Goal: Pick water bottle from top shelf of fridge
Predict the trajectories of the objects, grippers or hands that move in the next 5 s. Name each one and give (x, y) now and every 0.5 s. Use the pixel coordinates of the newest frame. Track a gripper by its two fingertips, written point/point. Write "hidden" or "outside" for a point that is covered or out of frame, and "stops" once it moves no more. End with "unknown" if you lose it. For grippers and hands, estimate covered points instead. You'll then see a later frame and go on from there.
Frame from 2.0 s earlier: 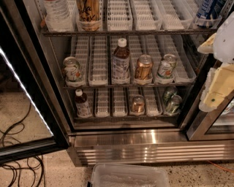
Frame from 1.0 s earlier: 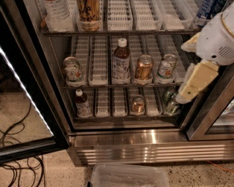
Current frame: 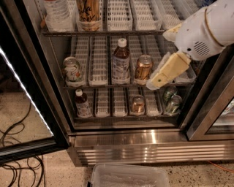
robot gripper with yellow fingers: (149, 86)/(163, 35) (119, 74)/(145, 17) (90, 63)/(119, 0) (78, 60)/(109, 0) (44, 57)/(77, 0) (17, 56)/(54, 0) (15, 53)/(52, 0) (15, 53)/(52, 0) (16, 53)/(52, 0) (14, 55)/(58, 0) (10, 61)/(72, 0)

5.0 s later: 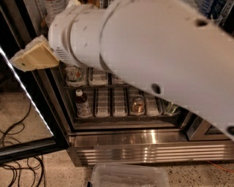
robot gripper with yellow fingers: (10, 61)/(72, 0) (25, 69)/(86, 24) (41, 77)/(100, 47) (55, 71)/(120, 42) (20, 42)/(98, 6) (5, 22)/(72, 2) (0, 7)/(63, 0) (0, 0)/(60, 0) (0, 0)/(57, 0) (0, 0)/(55, 0) (0, 2)/(52, 0)

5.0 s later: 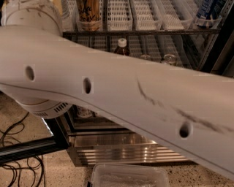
robot gripper with yellow fingers: (0, 2)/(52, 0) (0, 5)/(50, 0) (11, 8)/(54, 0) (22, 7)/(59, 0) (23, 0)/(61, 0) (25, 0)/(62, 0) (27, 0)/(65, 0) (30, 0)/(66, 0) (34, 0)/(67, 0) (34, 0)/(63, 0) (35, 0)/(58, 0)

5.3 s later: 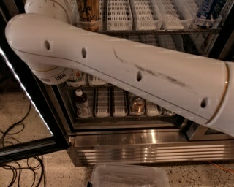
clear plastic water bottle: hidden hidden hidden hidden (61, 11) (80, 18) (87, 20) (76, 24) (66, 32) (71, 48) (77, 64)
robot gripper with yellow fingers: (36, 0)/(56, 0) (27, 0)/(48, 0) (19, 0)/(42, 0) (26, 0)/(52, 0) (37, 0)/(65, 0) (59, 3)/(88, 0) (67, 4)/(97, 0) (55, 11)/(85, 5) (45, 27)/(76, 19) (50, 45)/(82, 37) (56, 62)/(90, 54)

